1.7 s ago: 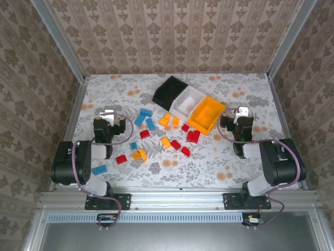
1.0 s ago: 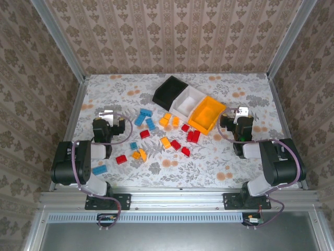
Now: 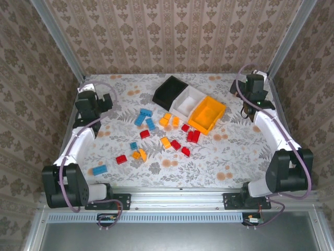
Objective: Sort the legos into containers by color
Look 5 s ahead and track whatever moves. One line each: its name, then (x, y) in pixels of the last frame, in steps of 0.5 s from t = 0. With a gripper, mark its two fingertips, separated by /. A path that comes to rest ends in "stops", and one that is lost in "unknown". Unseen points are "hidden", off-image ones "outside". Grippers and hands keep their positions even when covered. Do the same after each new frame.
red stepped lego brick: (186, 152) (186, 152) (186, 152) (186, 152) (186, 152) (186, 152) (192, 127) (203, 120) (212, 118) (214, 118) hidden
robot's left gripper: (85, 102)/(105, 96) (108, 103)/(126, 99) (138, 119)/(154, 118) (140, 123)/(156, 121) (132, 126)/(148, 121) (130, 126)/(146, 121) (131, 126)/(146, 121) (136, 124)/(152, 120) (136, 126)/(152, 123) (137, 128)/(152, 123) (130, 129)/(145, 122)
robot's right gripper: (238, 85)/(256, 92) (217, 108)/(233, 116) (207, 121)/(220, 128) (185, 148)/(198, 148) (182, 155)/(192, 152) (184, 151)/(188, 149) (187, 128)/(192, 128) (207, 117)/(212, 117) (204, 116)/(214, 116) (178, 121)/(190, 118) (171, 146)/(182, 140)

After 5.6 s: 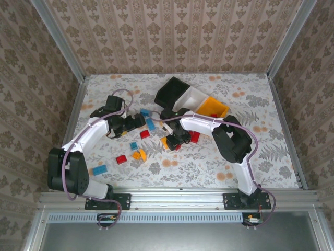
red lego brick: (176, 145) (187, 132) (198, 119) (200, 116) (197, 119) stops
yellow lego brick: (164, 122) (164, 122) (164, 122) (164, 122) (164, 122) (164, 122) (163, 109) (174, 99) (184, 94) hidden hidden
robot's left gripper: (127, 132)/(143, 124) (128, 132)/(144, 124) (135, 126)/(151, 122) (150, 121)/(165, 125) (158, 118)/(169, 123) (160, 122)/(167, 125) (159, 121)/(165, 122) (175, 98)/(179, 94) (183, 96)/(187, 89) (182, 100)/(188, 89) (153, 96)/(164, 89)
robot's right gripper: (174, 148)/(181, 143) (178, 140)/(183, 138) (201, 113)/(206, 113) (199, 116)/(209, 116) (199, 108)/(211, 109) (199, 109)/(211, 111) (201, 117)/(212, 119) (203, 121)/(214, 125) (204, 121)/(215, 126) (204, 120)/(216, 125) (190, 125)/(203, 128)

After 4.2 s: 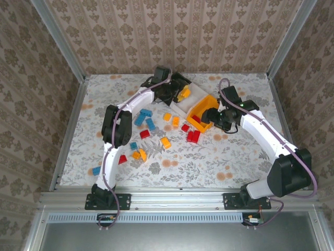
yellow lego brick: (186, 93) hidden hidden hidden (197, 98) stops
blue lego brick: (150, 124) (150, 124) (150, 124) (150, 124) (150, 124) (153, 124) (158, 122) (163, 126) (165, 127) (166, 117) (168, 92)
robot's left gripper: (183, 97)/(188, 88) (178, 104)/(185, 93) (136, 109)/(150, 105) (121, 127)/(134, 123) (113, 135)/(124, 128) (113, 136)/(123, 129) (114, 135)/(125, 128) (117, 135)/(128, 128) (118, 135)/(128, 127) (118, 134)/(129, 127) (122, 134)/(132, 126)
robot's right gripper: (204, 121)/(215, 126) (204, 120)/(216, 125) (181, 131)/(194, 132) (158, 127)/(169, 126) (148, 127)/(157, 124) (147, 127)/(155, 124) (156, 124)/(162, 122) (159, 127)/(169, 123) (162, 129)/(168, 127) (161, 113)/(166, 113) (171, 76)/(175, 80)

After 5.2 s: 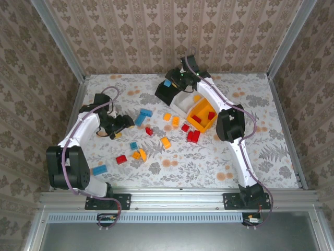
blue lego brick: (169, 82) (173, 83) (177, 83) stops
yellow lego brick: (165, 142) (165, 142) (165, 142) (165, 142) (166, 143) (174, 124) (187, 93) (186, 99) (186, 103) stops
robot's left gripper: (122, 134)/(133, 127) (122, 134)/(132, 127) (135, 130)/(147, 126) (124, 132)/(135, 126) (121, 134)/(132, 128) (120, 135)/(131, 128) (121, 134)/(132, 128) (120, 134)/(131, 127) (121, 131)/(133, 125) (139, 125)/(152, 126) (144, 128)/(155, 132)
robot's right gripper: (167, 77)/(173, 82) (168, 74)/(176, 80) (181, 96)/(191, 100) (165, 142)/(177, 138) (161, 145)/(170, 140) (163, 139)/(169, 136) (183, 90)/(189, 92) (185, 94)/(190, 96) (185, 91)/(194, 94) (186, 105)/(197, 108) (197, 119)/(209, 122)

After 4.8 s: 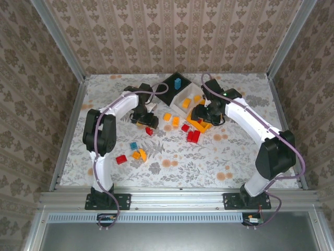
red lego brick: (149, 131) (149, 130) (150, 130) (170, 119) (195, 105) (205, 102) (207, 108) hidden hidden hidden hidden
long red lego brick: (196, 136) (196, 136) (196, 136) (196, 136) (196, 136) (196, 136) (196, 136) (196, 136) (196, 136) (196, 137) (199, 129)
robot's left gripper: (142, 125)/(153, 128) (147, 131)/(156, 135) (148, 133)/(153, 135) (176, 99)/(181, 98) (205, 103)/(208, 100) (207, 102)/(212, 97) (205, 105)/(213, 98) (175, 97)/(186, 94) (142, 121)/(154, 117) (140, 118)/(151, 115) (140, 120)/(151, 116)
robot's right gripper: (194, 119)/(206, 122) (198, 117)/(210, 121) (202, 114)/(213, 118) (222, 108)/(233, 114) (223, 113)/(235, 119) (224, 114)/(236, 121) (224, 114)/(235, 121) (202, 134)/(214, 137) (194, 141)/(203, 142) (190, 137)/(200, 138) (197, 142)/(202, 143)

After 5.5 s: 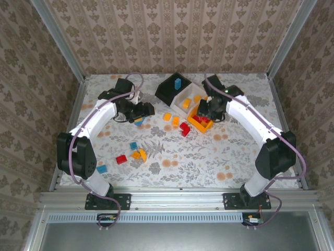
red lego brick: hidden (207, 109) (204, 113) (202, 117) (202, 116) (201, 115) (201, 115) hidden (201, 115) (201, 115) hidden
long red lego brick: (204, 117) (208, 109) (207, 111) hidden hidden hidden hidden hidden hidden (201, 112) hidden
red lego brick: (186, 132) (186, 132) (186, 132) (186, 132) (186, 131) (187, 129) (188, 129) hidden hidden (198, 113) hidden
robot's left gripper: (142, 119)/(153, 115) (140, 125)/(152, 120) (132, 127)/(144, 122) (135, 133)/(146, 128) (137, 135)/(148, 130) (137, 135)/(148, 130) (137, 135)/(148, 130) (140, 136)/(151, 132) (135, 138)/(147, 134) (125, 146)/(137, 141) (122, 153)/(134, 147)
robot's right gripper: (201, 115)/(206, 117) (204, 108)/(208, 110) (202, 111)/(210, 113) (182, 120)/(194, 121) (183, 134)/(194, 135) (183, 131)/(191, 132) (190, 136)/(194, 136) (196, 116)/(200, 117) (199, 112)/(203, 113) (200, 106)/(211, 109) (185, 127)/(196, 129)

